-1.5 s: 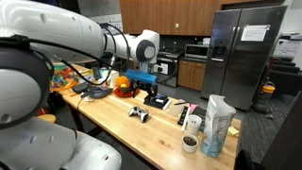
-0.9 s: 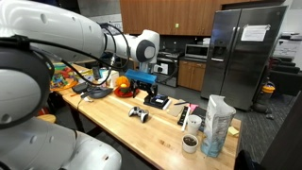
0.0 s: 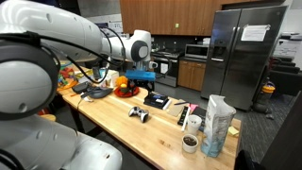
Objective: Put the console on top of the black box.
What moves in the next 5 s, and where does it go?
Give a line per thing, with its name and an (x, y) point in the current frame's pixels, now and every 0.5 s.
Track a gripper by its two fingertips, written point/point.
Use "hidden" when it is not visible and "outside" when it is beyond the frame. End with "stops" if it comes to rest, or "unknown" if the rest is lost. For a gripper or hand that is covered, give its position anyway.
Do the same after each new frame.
gripper: (148, 98)/(134, 96) (149, 92)/(136, 95) (150, 94)/(140, 98) (146, 99)/(137, 103) (149, 104)/(138, 107) (146, 108)/(134, 108) (148, 115)/(137, 112) (151, 115)/(142, 111) (149, 115)/(139, 112) (145, 118)/(134, 115) (145, 117)/(134, 114)

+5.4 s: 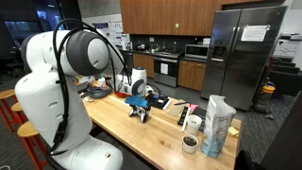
gripper: (146, 114)/(135, 111) (143, 116)/(132, 114) (143, 117)/(132, 115) (144, 117)/(132, 115) (147, 119)/(136, 116) (147, 122)/(137, 119) (147, 122)/(141, 120) (152, 119)/(141, 118) (152, 115)/(146, 115) (148, 115)/(148, 115) (144, 116)/(144, 116)

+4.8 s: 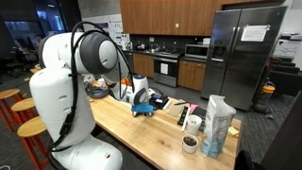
gripper: (146, 115)/(146, 115) (142, 115)/(139, 115) (140, 111)/(132, 112) (138, 111)/(127, 109) (137, 111)/(127, 107) (139, 111)/(129, 108) (139, 111)/(130, 107) (136, 111)/(127, 106) (135, 111)/(127, 105) (136, 112)/(129, 106) (137, 110)/(133, 108)

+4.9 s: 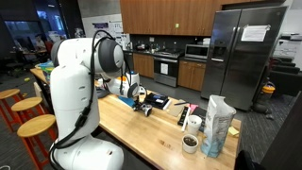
gripper: (137, 110)/(133, 108) (136, 110)/(133, 108) (136, 110)/(132, 109) (134, 109)/(131, 108) (134, 107)/(131, 106) (136, 104)/(132, 103) (139, 105)/(128, 105) (141, 109)/(130, 110) (141, 108)/(130, 110) (144, 103)/(134, 108) (143, 103)/(134, 110)

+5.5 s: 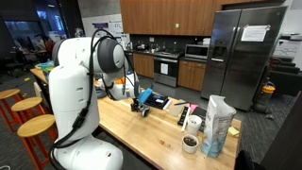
white and black game controller: (140, 109) (140, 109) (141, 108) (141, 106) (143, 102) (147, 98) (150, 96) (152, 96) (154, 97) stops
gripper: (143, 104)/(137, 111) (143, 105)/(140, 110) (144, 105)/(140, 110) (144, 102)/(139, 108) (145, 99)/(140, 105) (149, 95)/(145, 101) (152, 91)/(147, 96) (155, 92)/(150, 98) (156, 91)/(152, 97) stops

